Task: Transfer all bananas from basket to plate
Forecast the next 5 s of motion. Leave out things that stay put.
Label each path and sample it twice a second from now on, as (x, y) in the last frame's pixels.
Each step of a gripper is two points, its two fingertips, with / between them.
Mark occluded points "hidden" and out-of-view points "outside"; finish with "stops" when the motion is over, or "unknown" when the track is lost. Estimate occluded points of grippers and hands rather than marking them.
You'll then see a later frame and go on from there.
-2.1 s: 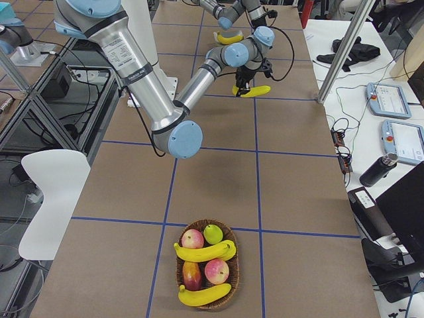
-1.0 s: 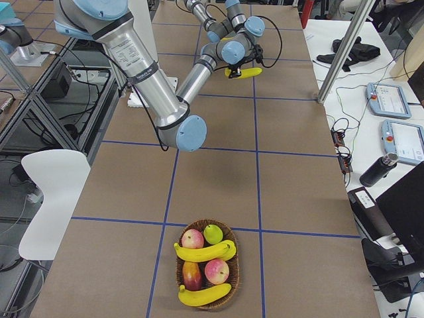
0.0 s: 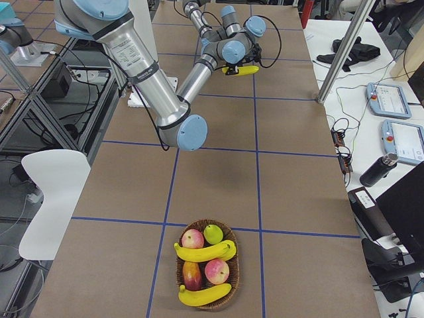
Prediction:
yellow banana: (241, 70) (241, 71) (241, 71) (240, 72) (240, 72) (240, 72) hidden hidden hidden (256, 32) (251, 34)
robot's left gripper: (241, 71)/(247, 63) (241, 75)/(246, 67) (238, 77)/(243, 70) (238, 78)/(240, 75) (237, 78)/(240, 75) (237, 79)/(240, 76) (239, 79)/(241, 76) (251, 67)/(253, 65) (260, 46)/(263, 45) (254, 37)/(256, 36) (246, 33)/(248, 33)
robot's right gripper: (225, 68)/(227, 74) (225, 67)/(226, 74) (225, 68)/(226, 74) (225, 69)/(226, 75) (225, 65)/(227, 78) (226, 62)/(229, 78) (233, 60)/(234, 77) (249, 73)/(250, 89) (260, 95)/(263, 109) (264, 108)/(268, 122) (264, 112)/(268, 126)

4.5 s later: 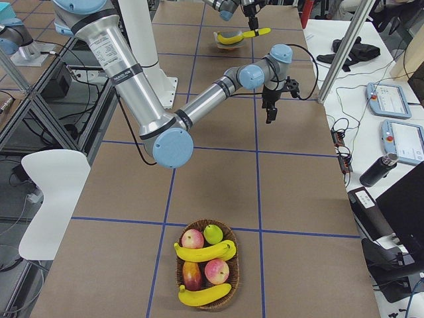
yellow banana: (256, 32) (250, 34) (245, 36) (239, 38) (236, 41) stops
robot's left gripper: (254, 37)/(255, 36) (246, 33)/(247, 33) (241, 37)/(242, 37) (237, 40)/(238, 41) (236, 41)/(237, 41) (235, 39)/(237, 39) (241, 31)/(244, 31) (250, 22)/(255, 21) (252, 23)/(257, 22) (253, 25)/(258, 24) (253, 26)/(258, 26)
robot's right gripper: (264, 108)/(268, 122) (264, 112)/(268, 126) (263, 114)/(267, 128) (263, 115)/(266, 129) (263, 115)/(266, 129) (263, 115)/(267, 129) (265, 119)/(269, 133) (264, 148)/(271, 164) (252, 192)/(258, 214) (225, 227)/(230, 250) (201, 231)/(204, 255)

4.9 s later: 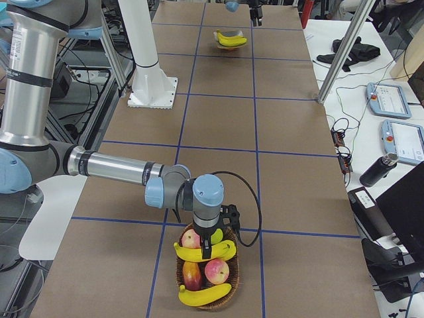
yellow banana: (202, 253) (202, 253) (202, 253) (202, 253) (202, 253) (202, 253) (202, 253) (202, 253) (202, 251) (203, 249) (227, 226)
robot's right gripper: (203, 230)/(206, 254) (195, 232)/(198, 255) (188, 235)/(192, 258) (185, 240)/(189, 263) (189, 240)/(194, 263) (189, 241)/(193, 264) (185, 243)/(189, 266) (183, 245)/(187, 267) (184, 252)/(186, 261) (186, 249)/(188, 258) (195, 237)/(198, 247)

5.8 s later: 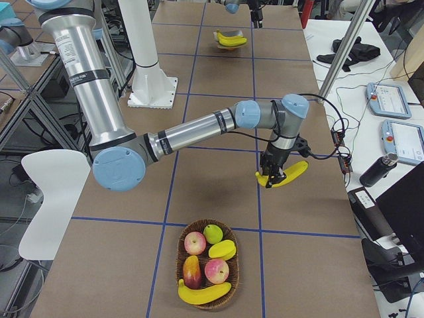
yellow banana: (284, 176) (274, 143) (265, 110) (255, 83) (246, 76) (237, 68) stops
robot's left gripper: (254, 28)/(258, 28) (260, 30)/(264, 30) (264, 44)/(270, 41) (260, 52)/(265, 44) (250, 61)/(255, 53) (246, 66)/(250, 58) (243, 68)/(247, 60) (238, 72)/(242, 64) (236, 73)/(240, 66) (236, 74)/(239, 69) (236, 73)/(238, 71)
robot's right gripper: (263, 181)/(267, 187) (267, 132)/(270, 137) (251, 98)/(252, 104) (238, 81)/(239, 87) (225, 71)/(226, 77) (219, 65)/(220, 71) stops

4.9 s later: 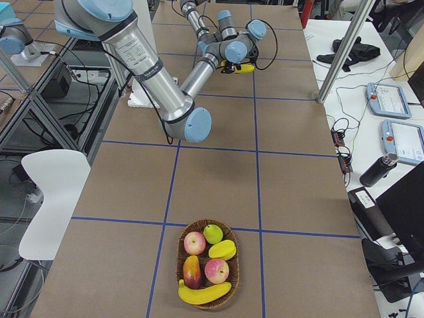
yellow banana: (238, 68) (237, 68) (237, 68) hidden hidden hidden (243, 34) (241, 35) (239, 37) (237, 38) (235, 39)
robot's left gripper: (236, 74)/(238, 70) (236, 73)/(238, 71) (235, 73)/(237, 70) (235, 74)/(236, 71) (243, 68)/(244, 66) (248, 49)/(249, 48) (242, 38)/(244, 37) (239, 38)/(241, 37) (238, 40)/(239, 39) (235, 43)/(236, 42) (234, 43)/(235, 43)
robot's right gripper: (221, 63)/(222, 72) (222, 59)/(222, 74) (226, 57)/(227, 72) (231, 51)/(230, 67) (241, 53)/(239, 70) (251, 77)/(249, 93) (253, 90)/(250, 104) (254, 96)/(252, 111) (254, 98)/(252, 112) stops

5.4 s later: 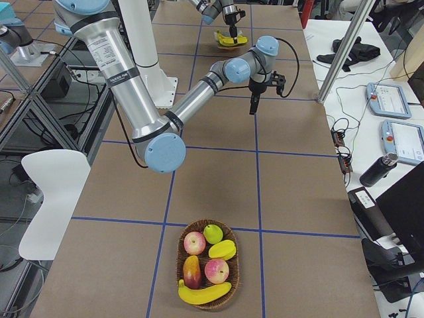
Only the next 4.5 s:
robot's left gripper: (233, 43)/(234, 43) (232, 43)/(234, 42) (234, 34)/(237, 33) (243, 22)/(247, 20) (248, 17)/(252, 15) (249, 17)/(253, 15) (251, 18)/(254, 16) (253, 20)/(256, 18) (253, 23)/(256, 22) (253, 23)/(256, 22)
robot's right gripper: (253, 99)/(252, 114) (254, 99)/(252, 114) (255, 100)/(253, 114) (258, 111)/(257, 126) (257, 152)/(262, 169) (245, 206)/(255, 228) (225, 242)/(235, 266) (199, 264)/(208, 290) (192, 279)/(201, 305) (192, 279)/(201, 305)

